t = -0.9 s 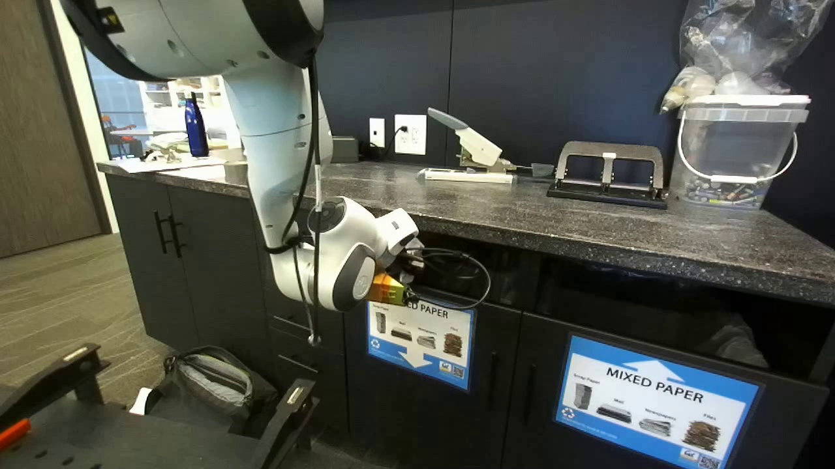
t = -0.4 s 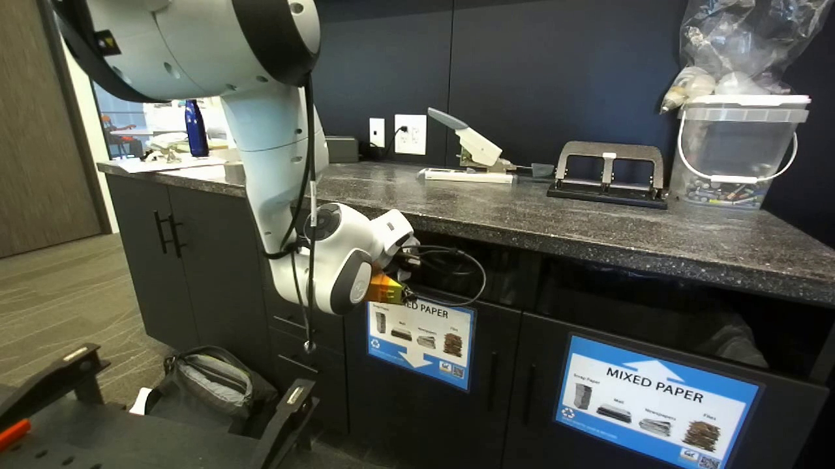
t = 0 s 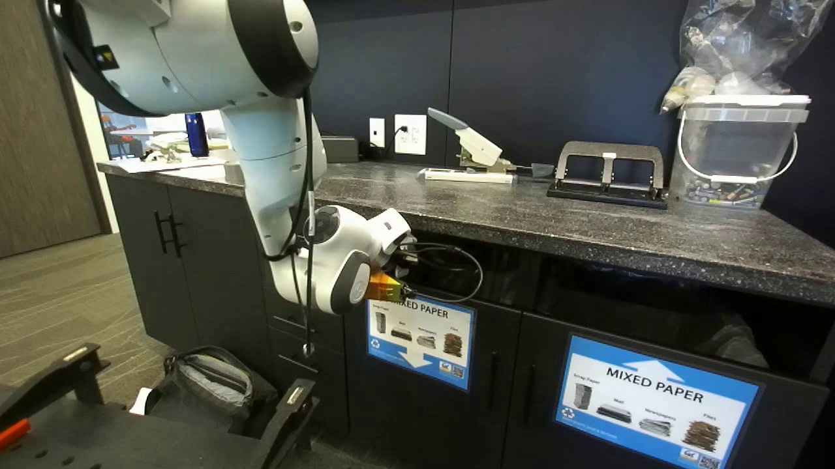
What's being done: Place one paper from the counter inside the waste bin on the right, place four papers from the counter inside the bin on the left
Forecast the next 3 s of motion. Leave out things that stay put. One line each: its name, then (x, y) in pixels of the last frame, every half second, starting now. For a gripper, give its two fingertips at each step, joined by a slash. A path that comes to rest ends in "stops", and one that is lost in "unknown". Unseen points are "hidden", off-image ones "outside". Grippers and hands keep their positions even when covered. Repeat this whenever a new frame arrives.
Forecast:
gripper: (409, 265)/(405, 265) (417, 258)/(397, 258) (421, 260)/(389, 263) (410, 265)/(376, 270) (412, 260)/(372, 266) (430, 221)/(383, 234) (411, 166)/(353, 181)

